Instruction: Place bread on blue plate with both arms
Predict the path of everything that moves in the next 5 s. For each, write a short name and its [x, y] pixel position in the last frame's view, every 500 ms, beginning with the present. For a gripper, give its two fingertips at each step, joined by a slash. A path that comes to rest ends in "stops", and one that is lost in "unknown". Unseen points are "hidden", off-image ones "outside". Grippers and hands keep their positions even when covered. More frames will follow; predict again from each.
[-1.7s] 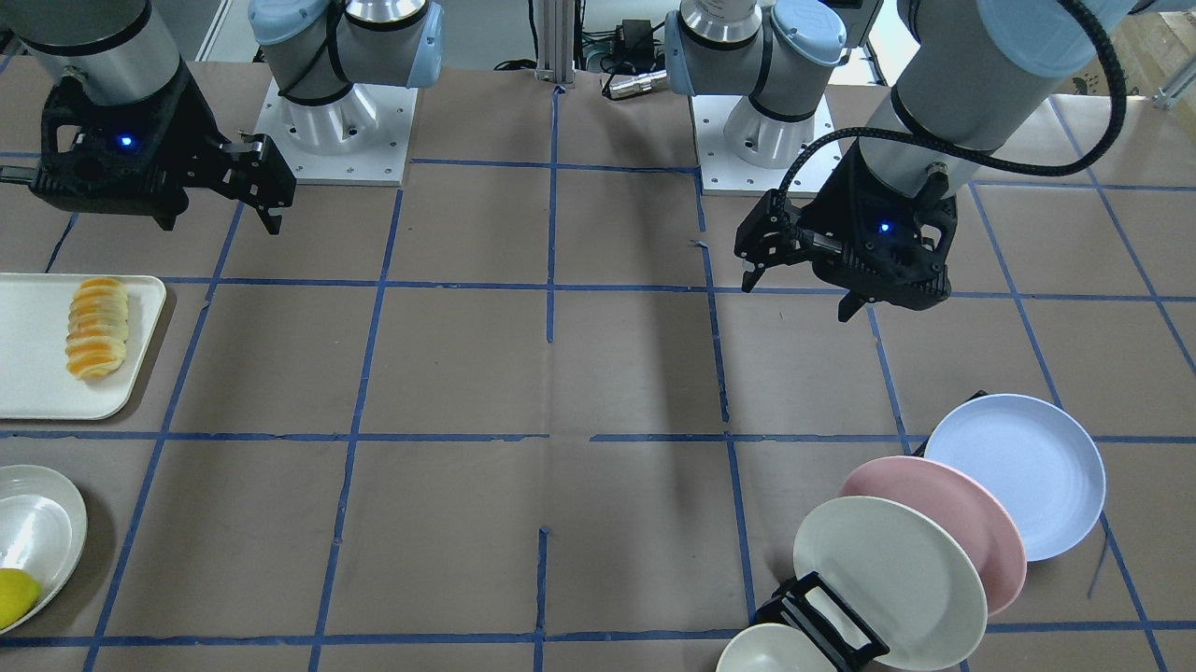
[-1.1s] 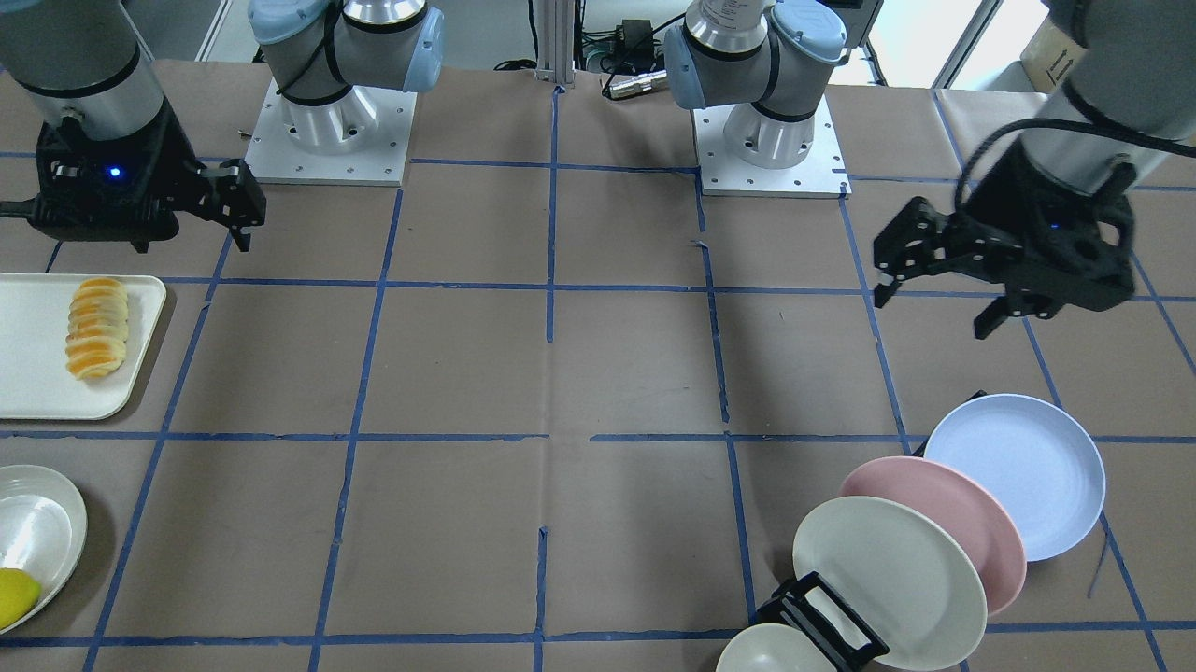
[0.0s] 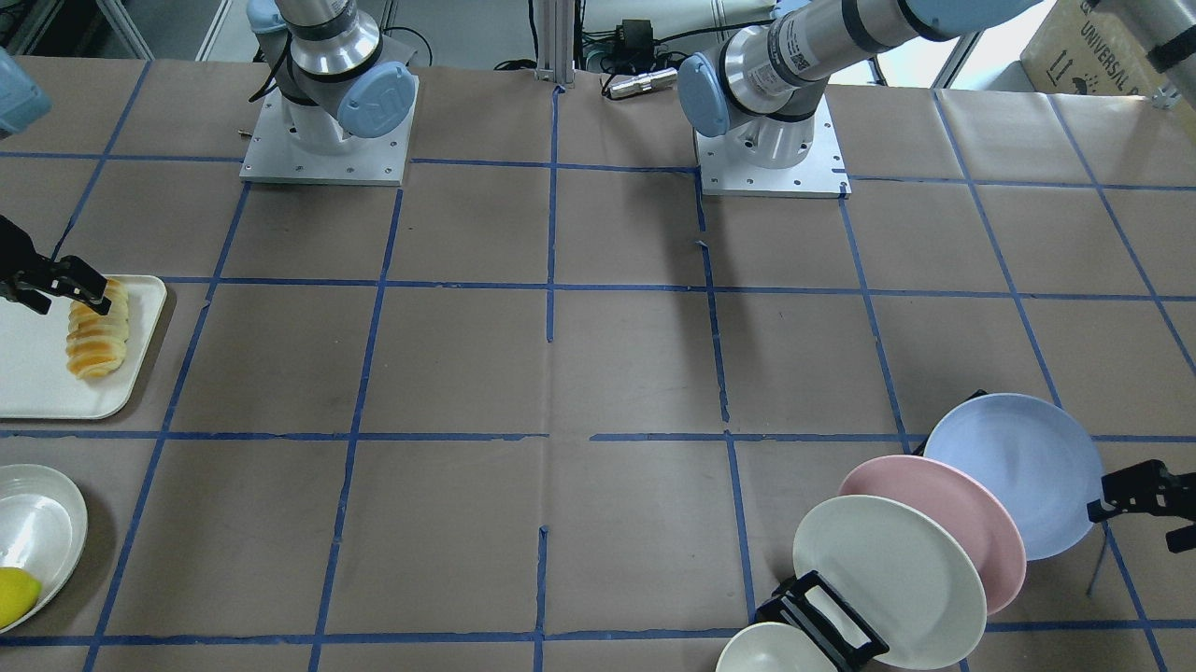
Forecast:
golden bread loaf: [97, 327] [98, 326] [99, 325] [102, 326] [64, 307] [54, 275] [126, 243] [248, 213] [278, 224] [293, 242] [308, 259]
blue plate: [1015, 476] [1015, 476] [1015, 476] [1015, 476] [1015, 476] [1024, 478] [1002, 439] [954, 367] [832, 369] [698, 383] [564, 398]
robot's left gripper: [1162, 537]/[1090, 510] [1154, 583]/[1087, 555] [1122, 543]/[1065, 518] [1117, 512]/[1069, 492] [1103, 506]/[1073, 497] [1090, 504]/[1088, 503] [1123, 444]/[1121, 444] [1071, 366]/[1069, 366] [883, 364]/[880, 364] [747, 369]/[744, 370] [642, 371]/[639, 372]
robot's right gripper: [112, 306]/[57, 305] [112, 327]/[59, 325] [128, 331]/[74, 332] [126, 335]/[91, 336] [82, 321]/[72, 322] [39, 291]/[30, 292] [134, 238]/[123, 239] [266, 212]/[256, 212] [283, 210]/[274, 210] [285, 213]/[275, 213] [321, 259]/[312, 259]

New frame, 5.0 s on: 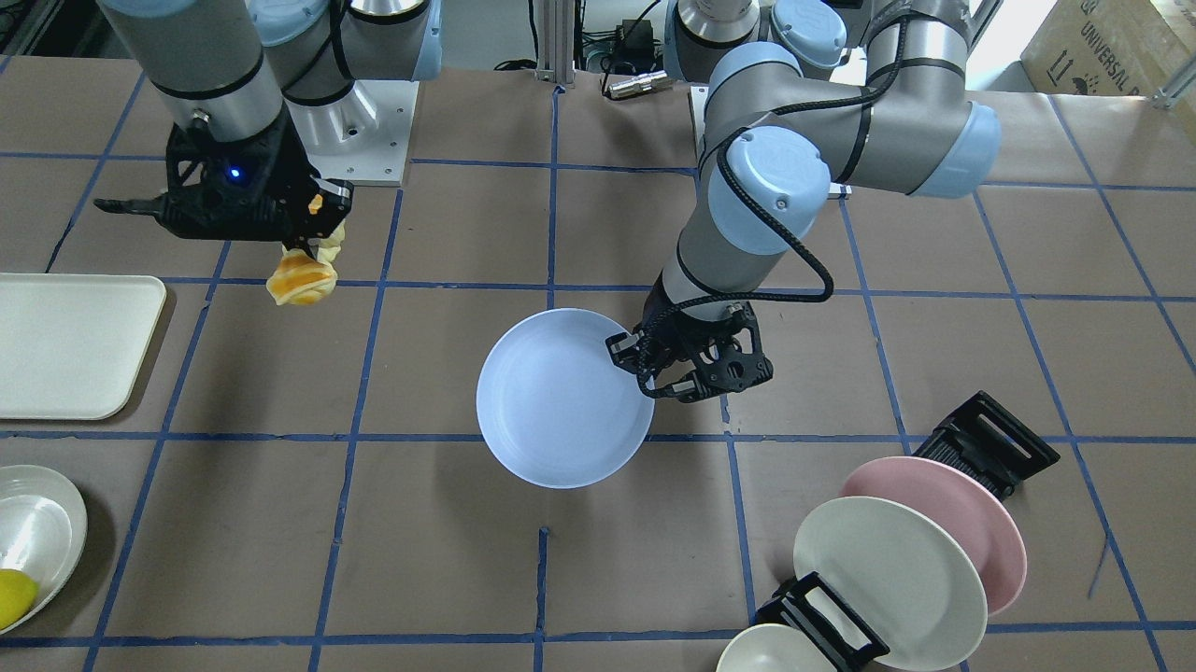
golden bread loaf: [308, 259] [377, 322] [447, 385] [495, 399] [529, 409] stops
blue plate: [564, 398] [551, 400] [538, 403] stops
robot's left gripper: [642, 371]/[639, 372] [601, 347]/[575, 353] [698, 379]/[625, 381] [823, 363]/[744, 364] [861, 284]/[777, 287] [872, 260]/[785, 261] [864, 249]/[776, 250] [850, 237]/[767, 238] [850, 240]/[767, 240] [840, 240]/[759, 241] [838, 258]/[758, 257]
robot's right gripper: [321, 259]/[312, 259] [409, 342]/[401, 342] [455, 374]/[447, 374] [508, 393]/[501, 394] [539, 395]/[532, 395] [546, 393]/[537, 394] [569, 388]/[512, 395] [543, 407]/[463, 415] [435, 379]/[346, 381] [390, 251]/[299, 252] [389, 201]/[298, 202]

